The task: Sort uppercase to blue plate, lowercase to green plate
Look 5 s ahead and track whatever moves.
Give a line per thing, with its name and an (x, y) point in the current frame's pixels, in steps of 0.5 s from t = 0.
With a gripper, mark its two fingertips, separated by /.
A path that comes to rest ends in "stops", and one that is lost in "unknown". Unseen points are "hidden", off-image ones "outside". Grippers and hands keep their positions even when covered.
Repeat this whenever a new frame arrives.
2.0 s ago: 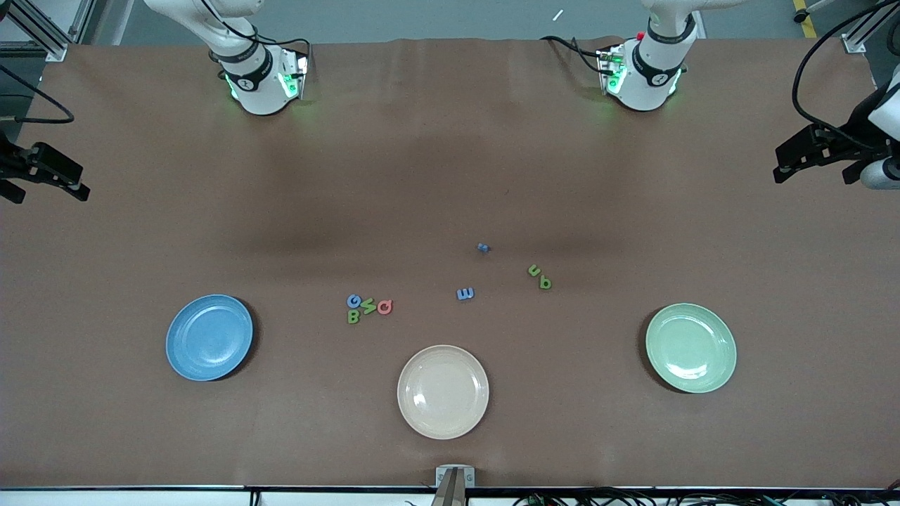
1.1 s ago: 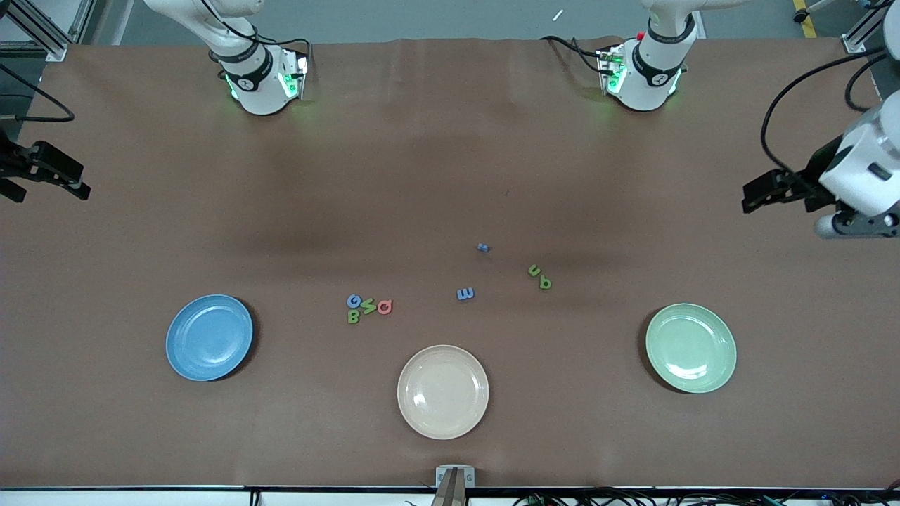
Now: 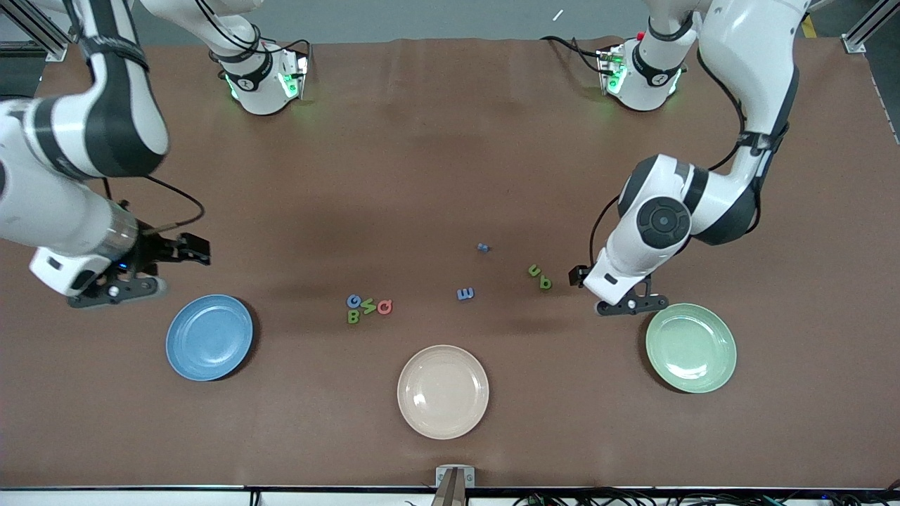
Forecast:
robot's left gripper: (581, 284)/(622, 279) (552, 290)/(585, 287) (539, 288)/(570, 287) (532, 288)/(560, 287) (536, 287)/(557, 286) (544, 282)/(555, 282) (602, 314)/(614, 313) (674, 333)/(686, 333) (672, 342)/(685, 342) (668, 349)/(707, 349) (630, 340)/(669, 335)
robot's right gripper: (158, 269)/(206, 260) (250, 296)/(292, 285) (309, 312)/(346, 299) (332, 308)/(367, 296) (341, 306)/(371, 296) (345, 305)/(365, 298) (332, 306)/(358, 299) (334, 306)/(352, 301) (328, 309)/(341, 305) (239, 336)/(253, 331) (185, 334)/(198, 328)

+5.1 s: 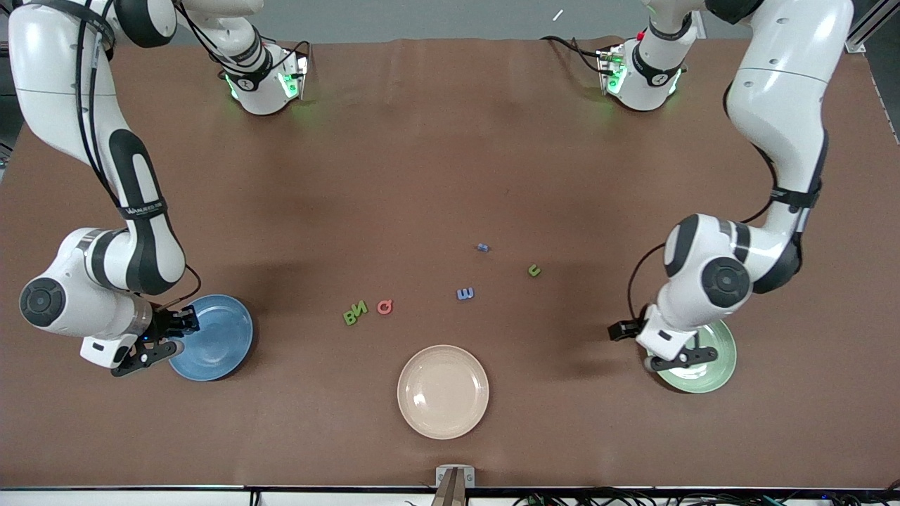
robot's left gripper: (615, 337)/(653, 329) (559, 320)/(592, 303) (538, 302)/(566, 279) (543, 288)/(564, 269) (531, 280)/(551, 262) (528, 277)/(546, 262) (528, 274)/(541, 264) (545, 295)/(553, 287) (605, 329)/(613, 322) (668, 338)/(677, 333) (695, 338)/(705, 335)
robot's right gripper: (184, 333)/(197, 327) (185, 337)/(211, 325) (203, 338)/(236, 328) (278, 320)/(310, 321) (324, 319)/(353, 328) (337, 316)/(363, 325) (342, 317)/(357, 322) (334, 324)/(346, 329) (262, 341)/(276, 343) (211, 341)/(226, 340) (205, 341)/(235, 337)

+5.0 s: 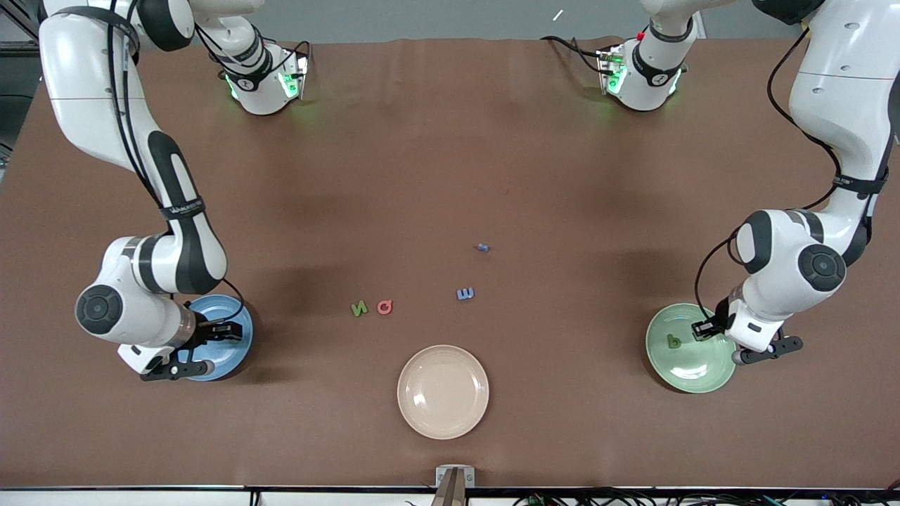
green letter N: (359, 308) hidden hidden hidden hidden hidden hidden hidden hidden (222, 320) hidden
robot's left gripper: (697, 338)/(707, 335) (686, 337)/(720, 330) (616, 319)/(655, 320) (539, 290)/(577, 294) (491, 262)/(524, 268) (467, 246)/(496, 252) (466, 243)/(491, 249) (469, 244)/(489, 249) (474, 247)/(488, 250) (488, 261)/(497, 262) (550, 299)/(561, 299)
robot's right gripper: (207, 341)/(237, 337) (272, 328)/(304, 326) (326, 321)/(358, 314) (340, 316)/(370, 308) (346, 314)/(365, 309) (348, 314)/(361, 311) (293, 338)/(306, 336) (221, 346)/(234, 343) (208, 326)/(223, 321) (217, 333)/(249, 322) (298, 321)/(331, 322)

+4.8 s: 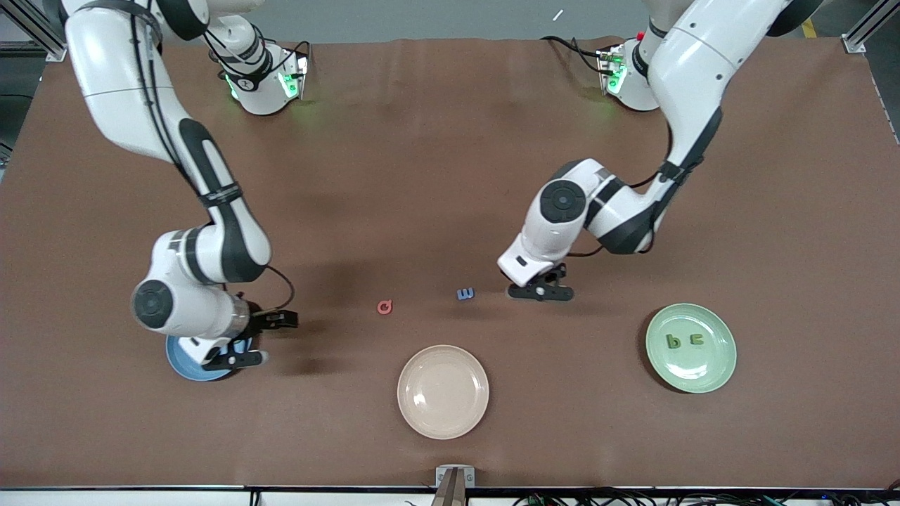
red letter Q: (384, 306) hidden hidden hidden hidden hidden hidden hidden (217, 353) stops
robot's left gripper: (520, 283)/(531, 284) (607, 321)/(618, 319) (675, 339)/(685, 337) (683, 333)/(694, 330) (677, 327)/(701, 322) (624, 326)/(663, 321) (537, 303)/(574, 297) (489, 298)/(522, 290) (465, 299)/(496, 289) (458, 301)/(486, 291) (454, 301)/(481, 291)
robot's right gripper: (263, 328)/(295, 324) (347, 308)/(380, 312) (365, 308)/(397, 310) (376, 307)/(394, 308) (371, 313)/(385, 314) (276, 349)/(291, 349) (188, 356)/(202, 352) (201, 352)/(215, 348) (193, 354)/(221, 345) (164, 353)/(197, 343) (107, 290)/(148, 283)

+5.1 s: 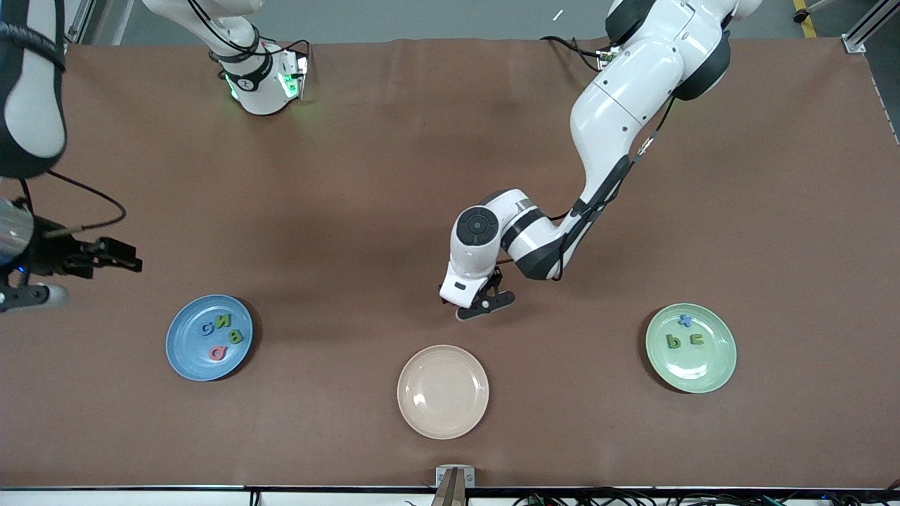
robot's left gripper: (454, 301)/(481, 291) (455, 299)/(479, 291) (460, 299)/(475, 293) (507, 321)/(522, 313) (584, 344)/(601, 337) (661, 356)/(679, 352) (693, 355)/(710, 351) (688, 359)/(706, 356) (694, 368)/(732, 362) (738, 364)/(789, 354) (761, 309)/(817, 297)
robot's right gripper: (94, 273)/(139, 267) (43, 247)/(100, 241) (35, 235)/(94, 229) (32, 209)/(91, 208) stops

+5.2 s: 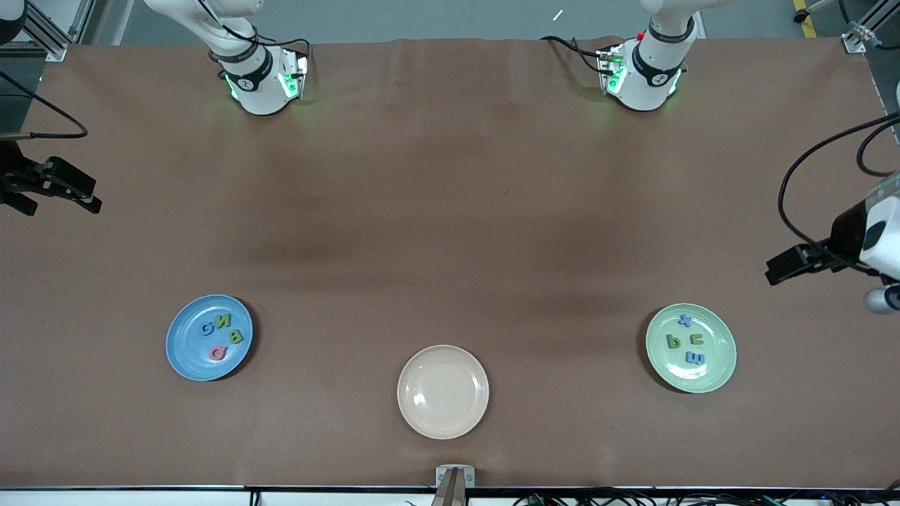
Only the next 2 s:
robot's left gripper: (770, 282)/(826, 269) (770, 230)/(828, 221) (762, 184)/(821, 176) (750, 170)/(808, 164) (752, 167)/(810, 161)

